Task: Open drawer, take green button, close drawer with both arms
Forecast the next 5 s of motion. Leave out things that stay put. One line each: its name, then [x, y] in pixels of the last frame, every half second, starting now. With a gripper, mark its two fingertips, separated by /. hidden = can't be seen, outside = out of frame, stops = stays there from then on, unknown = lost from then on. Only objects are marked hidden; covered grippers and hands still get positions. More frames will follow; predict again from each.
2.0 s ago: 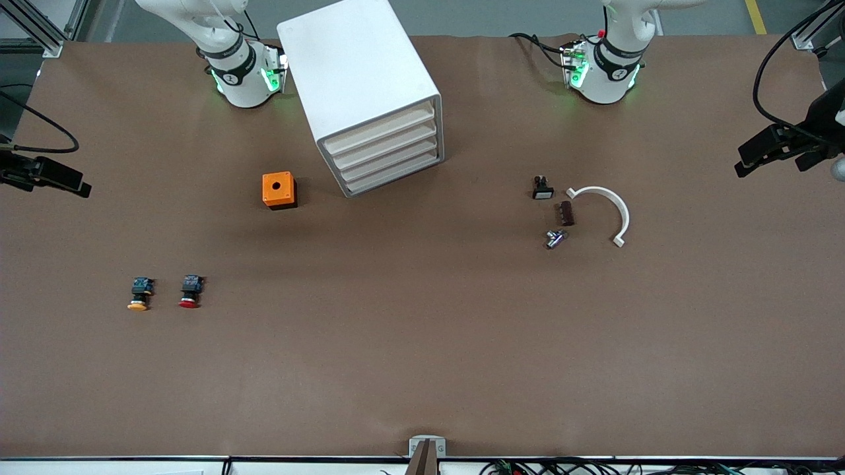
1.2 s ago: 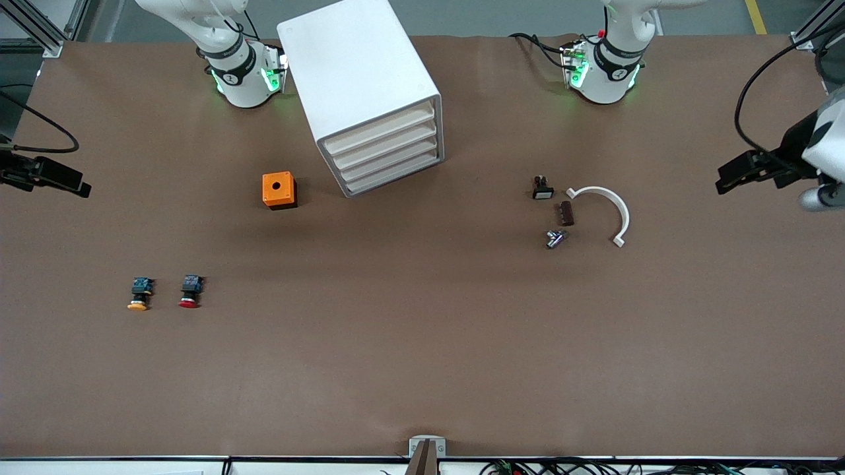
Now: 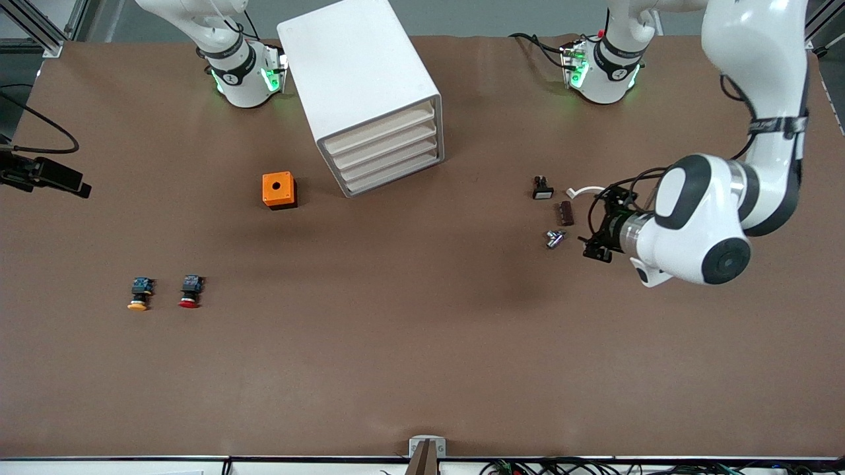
white drawer: [378, 140] [378, 140] [378, 140] [378, 140] [378, 140] [384, 151] [392, 166] [400, 181] [407, 198] stops
green push button: hidden hidden hidden hidden hidden hidden hidden [404, 194] [408, 212] stops
robot's left gripper: [584, 237]/[599, 199] [524, 225]/[532, 190] [461, 195]/[465, 167] [433, 173]/[433, 153] [420, 158]/[418, 143] [410, 149]/[408, 140] [416, 164]/[415, 163] [439, 200]/[438, 199] [451, 227]/[447, 211] [489, 251]/[486, 223] [551, 268]/[553, 231]
robot's right gripper: [36, 187]/[88, 193] [36, 187]/[88, 193] [37, 187]/[89, 193] [36, 187]/[88, 193] [36, 187]/[88, 193] [36, 187]/[88, 193] [32, 187]/[85, 193] [34, 187]/[86, 193] [113, 180]/[161, 194] [245, 173]/[285, 199] [348, 190]/[373, 222]

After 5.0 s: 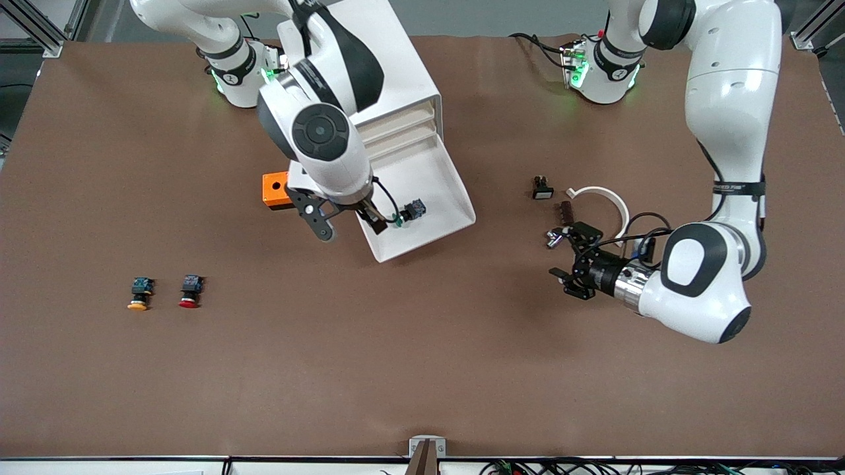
white drawer: [407, 198] [407, 198] [407, 198] [407, 198] [407, 198] [407, 198] [402, 189] [395, 175] [382, 148] [378, 140] [383, 149]
green push button: [408, 212] [408, 212] [408, 212] [408, 212] [408, 212] [408, 212] hidden hidden [225, 275] [202, 294] [216, 298]
robot's left gripper: [552, 268]/[555, 232] [593, 264]/[610, 223] [582, 267]/[609, 235] [535, 269]/[560, 242] [497, 253]/[522, 231] [474, 244]/[500, 225] [458, 234]/[484, 214] [439, 212]/[465, 193] [420, 185]/[447, 167] [410, 170]/[437, 153] [429, 208]/[456, 187]
robot's right gripper: [350, 191]/[375, 223] [377, 209]/[396, 242] [393, 198]/[412, 229] [400, 193]/[419, 223] [406, 194]/[425, 222] [412, 202]/[421, 215] [401, 199]/[410, 212] [309, 221]/[324, 234] [222, 256]/[241, 262] [200, 279]/[218, 280] [213, 285]/[229, 286]

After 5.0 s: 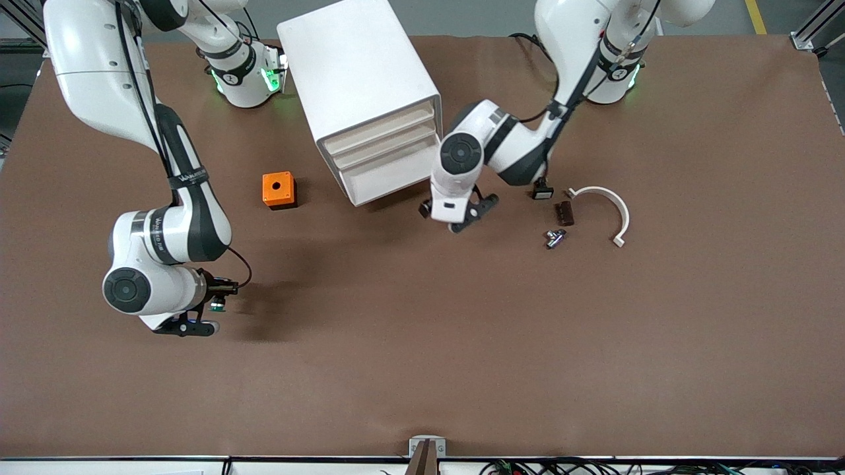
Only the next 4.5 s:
green push button: [216, 298] [224, 298] [229, 296] stops
robot's left gripper: [432, 210]/[459, 190] [466, 239]/[495, 217] [438, 216]/[467, 196] [414, 187]/[442, 170] [403, 171]/[430, 153] [439, 223]/[466, 201] [522, 270]/[551, 243] [645, 237]/[680, 209] [721, 180]/[768, 159] [736, 146]/[791, 136]
robot's right gripper: [213, 285]/[230, 286] [220, 287]/[236, 288] [225, 285]/[240, 286] [225, 286]/[241, 286] [222, 286]/[244, 286] [194, 273]/[232, 274] [143, 244]/[189, 246] [83, 202]/[133, 206] [44, 171]/[98, 177] [29, 183]/[84, 185]

